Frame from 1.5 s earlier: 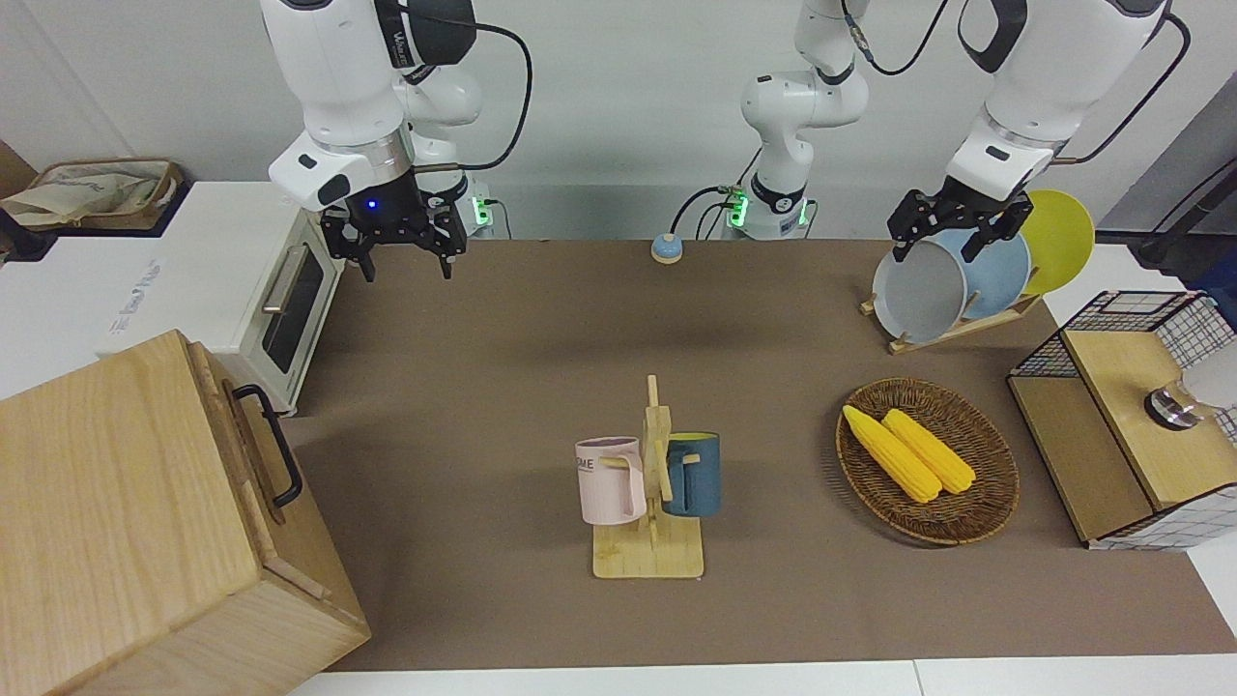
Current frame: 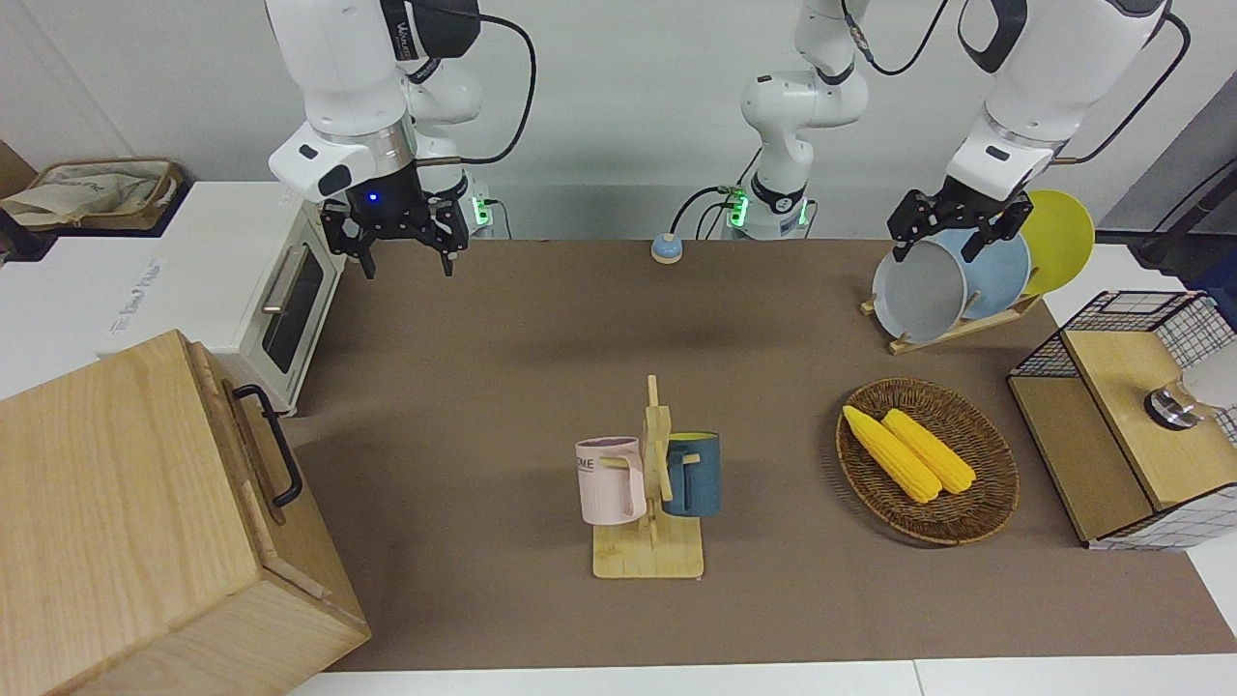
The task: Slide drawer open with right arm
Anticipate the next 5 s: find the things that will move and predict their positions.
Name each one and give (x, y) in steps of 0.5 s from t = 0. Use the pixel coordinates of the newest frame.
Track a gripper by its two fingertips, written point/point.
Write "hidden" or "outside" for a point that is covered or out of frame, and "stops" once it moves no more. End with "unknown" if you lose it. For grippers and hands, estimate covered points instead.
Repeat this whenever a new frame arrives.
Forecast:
left gripper: (369, 276)/(448, 275) (357, 271)/(438, 275) (346, 266)/(428, 275) (329, 275)/(405, 293) (315, 302)/(377, 326) (306, 342)/(357, 370) (280, 368)/(322, 402) (258, 392)/(304, 427) (247, 411)/(290, 446) (249, 430)/(272, 451) (254, 438)/(265, 451)

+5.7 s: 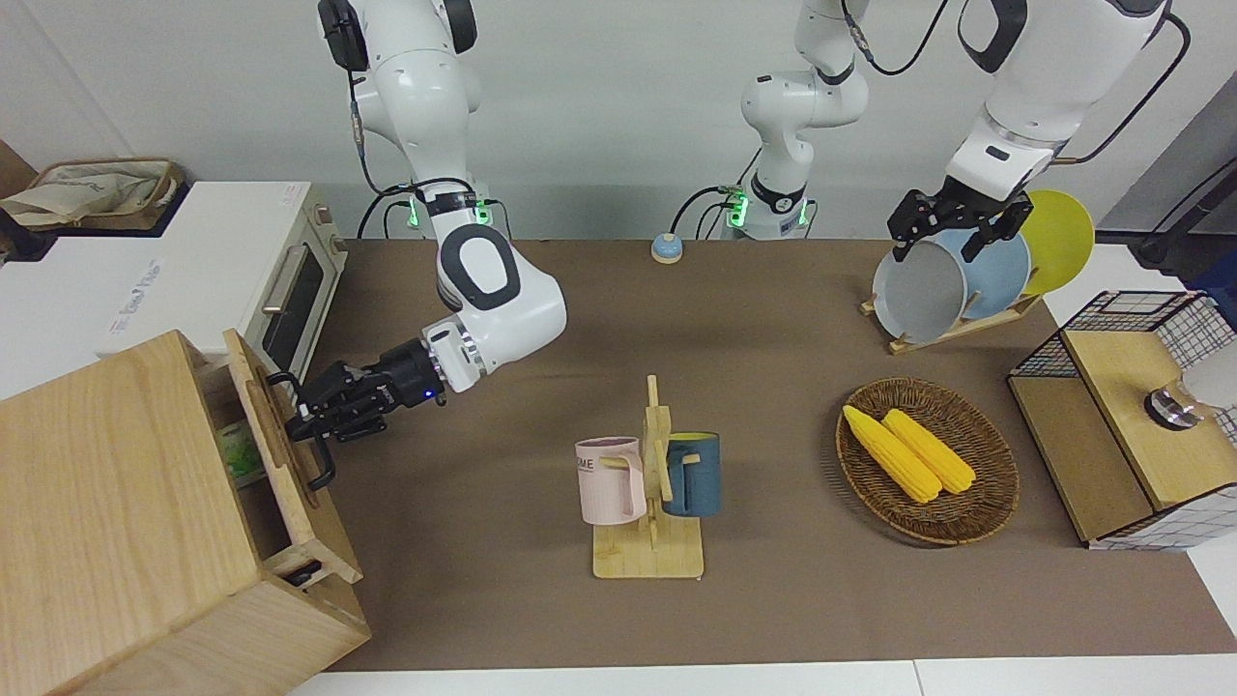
wooden drawer with black handle: (176, 507) (231, 480) (278, 458) (317, 439) (339, 428) stops
small green packet: (238, 452) (299, 424) (350, 402) (389, 384) (411, 374) stops
left gripper: (288, 425)/(296, 437) (347, 398)/(355, 408) (398, 375)/(406, 386) (438, 356)/(446, 367) (460, 345)/(469, 357) (467, 339)/(479, 359) (475, 331)/(494, 368) (489, 322)/(512, 365) (513, 307)/(535, 348) (500, 286)/(540, 321) (487, 264)/(545, 293)

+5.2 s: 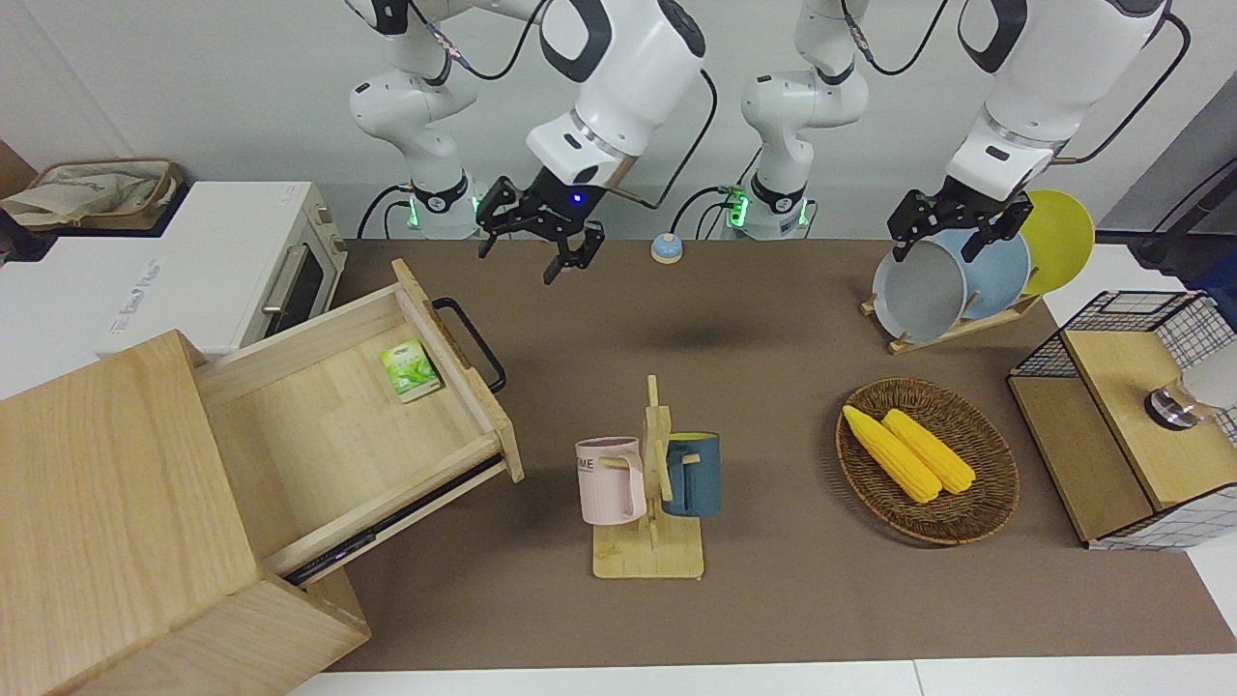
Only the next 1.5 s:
left gripper: (481, 255)/(547, 282) (423, 238)/(499, 253) (360, 232)/(441, 239) (313, 240)/(394, 244)

